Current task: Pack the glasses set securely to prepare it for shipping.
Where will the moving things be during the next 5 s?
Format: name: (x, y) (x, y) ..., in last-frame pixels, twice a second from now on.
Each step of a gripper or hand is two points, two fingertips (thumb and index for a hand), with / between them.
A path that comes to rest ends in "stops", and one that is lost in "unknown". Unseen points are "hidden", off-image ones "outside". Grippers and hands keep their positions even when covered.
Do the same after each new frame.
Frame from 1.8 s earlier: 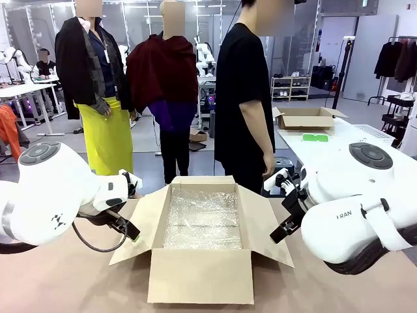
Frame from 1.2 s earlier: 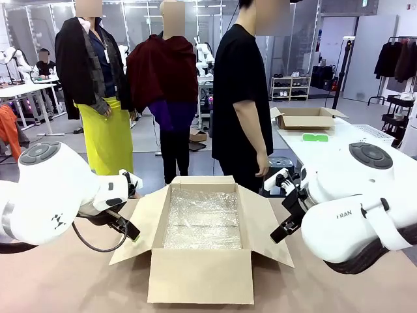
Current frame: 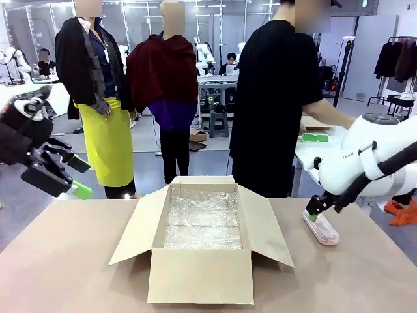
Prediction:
clear case with pink glasses: (321, 227) (321, 227) (321, 227) (321, 227) (321, 227) (321, 226) (324, 204) (309, 182) (279, 171) (239, 178) (219, 190)
clear case with green glasses: (315, 137) (315, 135) (312, 122) (312, 117) (313, 114) (314, 111) (312, 111) hidden hidden hidden hidden
hand on the left: outside outside (326, 108)/(328, 115) (325, 108)/(326, 116) (323, 109)/(325, 117) (322, 110)/(323, 118) (314, 114)/(316, 121) outside outside (291, 125)/(287, 133) outside
hand on the right: (305, 129)/(302, 135) outside outside outside outside (306, 106)/(313, 112) (306, 107)/(312, 113) outside outside outside outside
robot's left gripper: (90, 196)/(90, 171) (96, 206)/(95, 182) stops
robot's right gripper: (336, 213)/(312, 220) (338, 221)/(314, 226) (333, 230)/(309, 233) (330, 230)/(306, 231) (324, 231)/(309, 231) (325, 229)/(308, 230) (326, 210)/(309, 211) (318, 184)/(302, 188) (276, 167)/(272, 177) (235, 177)/(238, 188) (209, 192)/(210, 203)

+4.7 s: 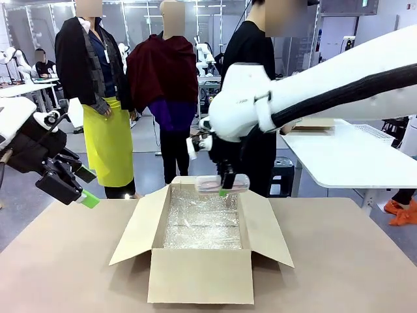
clear case with pink glasses: (222, 184) (217, 194) (211, 204) (206, 214) stops
hand on the left: (291, 125)/(287, 133) outside outside outside outside outside outside (300, 132)/(298, 138) (304, 134)/(302, 140) (304, 132)/(301, 141) (308, 137)/(310, 145)
robot's right gripper: (220, 184)/(222, 195) (207, 197)/(208, 209) (204, 207)/(204, 218) (205, 204)/(204, 220) (205, 203)/(205, 219) (205, 204)/(205, 219) (206, 204)/(205, 219) (218, 184)/(213, 200) (259, 179)/(248, 195) (320, 178)/(299, 189) (371, 180)/(342, 187)

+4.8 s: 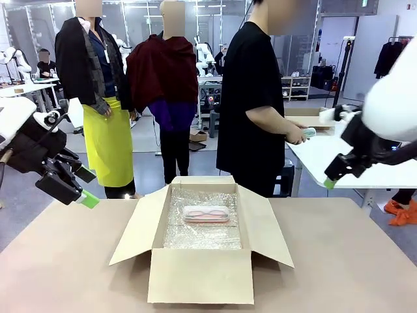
clear case with green glasses: (305, 133) (316, 145) (319, 174) (315, 211) (317, 217) stops
hand on the left: (305, 133)/(305, 141) (314, 143)/(317, 151) (319, 168)/(316, 178) (322, 203)/(305, 212) (323, 188)/(309, 193) (308, 150)/(304, 157) (295, 147)/(293, 154) (313, 156)/(320, 163) (308, 153)/(308, 159) (313, 148)/(312, 154) (322, 143)/(321, 150)
hand on the right: (306, 127)/(305, 133) (304, 132)/(305, 138) (304, 136)/(306, 143) (305, 136)/(306, 145) (300, 132)/(301, 140) (295, 127)/(297, 133) (292, 123)/(294, 129) (298, 111)/(300, 118) (296, 128)/(299, 136) (303, 131)/(307, 139) (314, 128)/(318, 135)
robot's right gripper: (351, 177)/(325, 186) (386, 180)/(355, 186) (385, 181)/(354, 187) (385, 181)/(354, 187) (385, 181)/(354, 187) (382, 182)/(351, 188) (354, 181)/(328, 186) (339, 190)/(315, 194) (333, 207)/(310, 210) (328, 218)/(305, 219) (325, 221)/(304, 222)

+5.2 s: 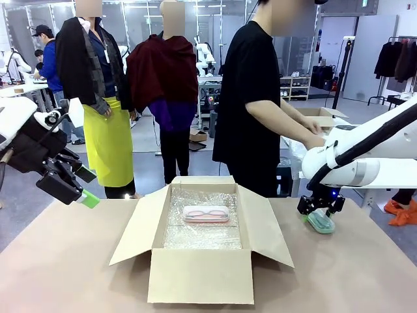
clear case with green glasses: (317, 217) (319, 206) (321, 196) (322, 182) (303, 172) (260, 180) (219, 201) (204, 224) (202, 236) (203, 240) (203, 240)
open cardboard box: (308, 119) (308, 119) (308, 119) (308, 119) (308, 119) (307, 116) (317, 133) (322, 139) hidden hidden hidden
hand on the left: (326, 142)/(325, 148) outside outside outside outside outside outside (317, 70)/(320, 77) outside outside outside
robot's right gripper: (323, 222)/(306, 223) (320, 223)/(308, 223) (323, 211)/(307, 212) (329, 184)/(313, 186) (311, 175)/(299, 181) (261, 180)/(257, 190) (218, 203)/(219, 212) (205, 226)/(205, 235) (205, 235)/(204, 246) (205, 229)/(204, 242) (205, 230)/(204, 243)

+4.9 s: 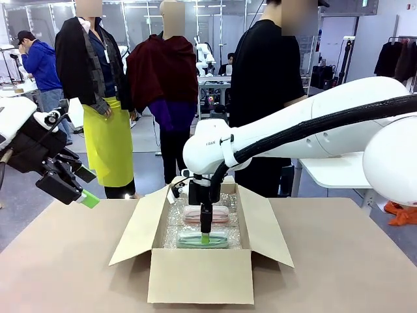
robot's left gripper: (96, 204)/(94, 180) (96, 204)/(94, 180) (95, 204)/(93, 182) (94, 191)/(84, 190) (101, 197)/(86, 208) (109, 200)/(96, 216) (110, 200)/(97, 216) (110, 210)/(97, 225) (107, 218)/(97, 237) (113, 217)/(107, 238) (123, 220)/(118, 242)
robot's right gripper: (205, 229)/(204, 242) (205, 230)/(204, 243) (206, 229)/(204, 242) (219, 204)/(219, 217) (245, 192)/(247, 209) (269, 187)/(271, 208) stops

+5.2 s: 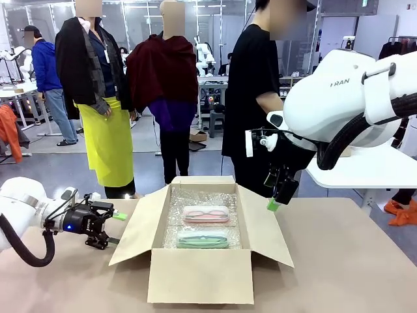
clear case with pink glasses: (206, 214) (206, 214) (206, 214) (206, 214) (181, 213) (157, 212) (133, 211) (123, 211) stops
clear case with green glasses: (203, 240) (203, 240) (203, 240) (203, 240) (176, 238) (150, 236) (124, 235) (112, 235) stops
open cardboard box with bubble wrap: (202, 235) (202, 235) (202, 235) (202, 235) (174, 233) (145, 232) (117, 231) (105, 231) stops
open cardboard box: (323, 139) (323, 139) (323, 139) (323, 139) (323, 139) (323, 139) (322, 139) (317, 142) (306, 139) (281, 154) (249, 185)
hand on the left: outside outside outside outside outside outside outside outside (243, 151)/(244, 174) (227, 152)/(226, 170) (200, 153)/(195, 163)
robot's left gripper: (126, 220)/(121, 242) (132, 223)/(129, 240) (132, 219)/(131, 231) (129, 221)/(129, 222) (125, 220)/(125, 221) (87, 216)/(87, 217) (43, 213)/(43, 214) (31, 210)/(30, 216) (23, 196)/(21, 216) (5, 178)/outside outside

